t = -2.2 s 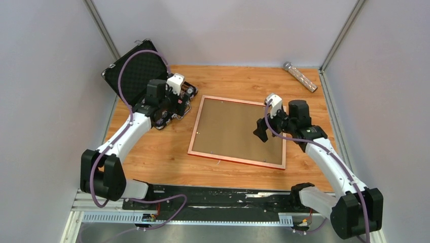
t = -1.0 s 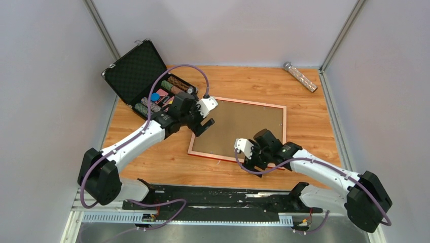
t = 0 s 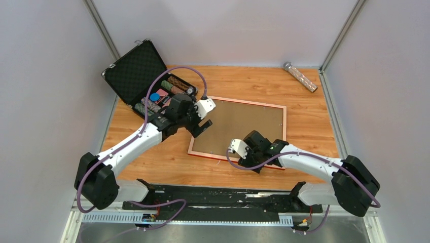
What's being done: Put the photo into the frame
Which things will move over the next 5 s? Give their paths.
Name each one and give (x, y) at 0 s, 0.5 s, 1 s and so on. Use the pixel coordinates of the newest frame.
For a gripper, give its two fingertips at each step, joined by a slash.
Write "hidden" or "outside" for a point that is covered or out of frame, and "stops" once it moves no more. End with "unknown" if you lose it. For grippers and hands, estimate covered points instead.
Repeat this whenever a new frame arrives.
red picture frame with photo: (240, 130) (240, 130) (240, 130) (240, 130) (242, 126) (243, 122) (244, 120) (244, 120) (245, 120) (246, 119) (244, 116)
robot's left gripper: (194, 113)/(205, 129) (193, 114)/(204, 129) (192, 113)/(203, 128) (194, 115)/(203, 131) (205, 125)/(210, 145) (210, 125)/(212, 146) (212, 123)/(211, 143) (218, 122)/(217, 135) (219, 125)/(219, 131) (220, 125)/(219, 131) (221, 121)/(220, 127)
robot's right gripper: (251, 169)/(253, 160) (251, 168)/(253, 160) (251, 167)/(252, 162) (251, 165)/(251, 164) (249, 156)/(249, 155) (249, 147)/(249, 146) (251, 143)/(251, 141) (251, 142)/(252, 141) (252, 141)/(252, 140) (252, 140)/(256, 133) (255, 135)/(265, 120)

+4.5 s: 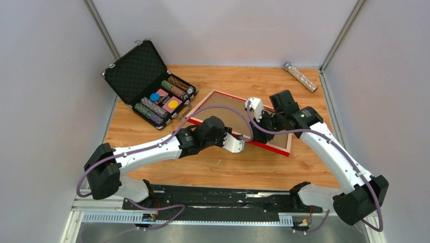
red picture frame with photo: (246, 119) (244, 116) (243, 115) (243, 115) (242, 114) (242, 114) (242, 114) (242, 113) (243, 111) stops
robot's left gripper: (220, 125)/(219, 131) (220, 122)/(220, 128) (220, 120)/(220, 125) (222, 112)/(221, 118) (221, 112)/(221, 117) (222, 112)/(221, 117) (221, 112)/(221, 118) (221, 112)/(220, 117) (223, 94)/(222, 117) (209, 78)/(216, 101) (188, 61)/(205, 80)
robot's right gripper: (252, 140)/(255, 134) (254, 135)/(264, 121) (261, 131)/(273, 115) (263, 133)/(274, 116) (264, 130)/(274, 113) (262, 126)/(271, 108) (259, 124)/(265, 110) (258, 123)/(261, 116) (257, 115)/(259, 111) (253, 109)/(256, 105) (252, 103)/(255, 100)

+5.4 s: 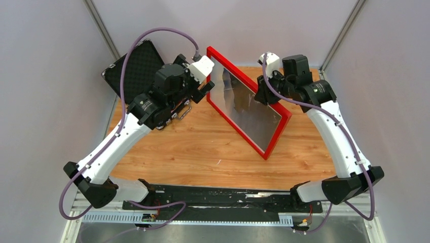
red picture frame with photo: (243, 106) (254, 105) (258, 103) (257, 104) (252, 109) (248, 113) (244, 117) (241, 120) stops
robot's left gripper: (185, 68)/(204, 85) (183, 78)/(201, 93) (183, 83)/(201, 98) (185, 86)/(202, 101) (188, 90)/(204, 104) (189, 91)/(205, 105) (190, 93)/(206, 107) stops
robot's right gripper: (256, 98)/(260, 96) (268, 97)/(272, 96) (276, 95)/(279, 95) (279, 99)/(282, 100) (276, 109)/(278, 110) (271, 116)/(273, 118) (267, 125)/(270, 128) (263, 130)/(267, 134) (262, 128)/(269, 135) (266, 127)/(276, 134) (265, 129)/(275, 134)

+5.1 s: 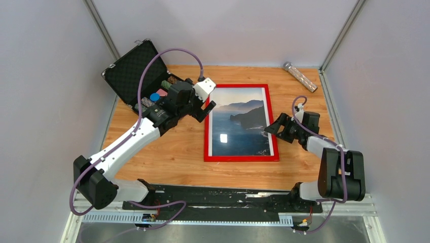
robot's left gripper: (192, 95)/(207, 109) (191, 94)/(206, 108) (174, 94)/(192, 105) (152, 98)/(172, 102) (142, 102)/(163, 104) (137, 102)/(159, 102) (135, 104)/(156, 104) stops
robot's right gripper: (264, 129)/(275, 134) (263, 128)/(273, 132) (270, 115)/(285, 117) (290, 105)/(309, 110) (293, 109)/(315, 111) (296, 110)/(318, 111) (299, 109)/(322, 111) stops

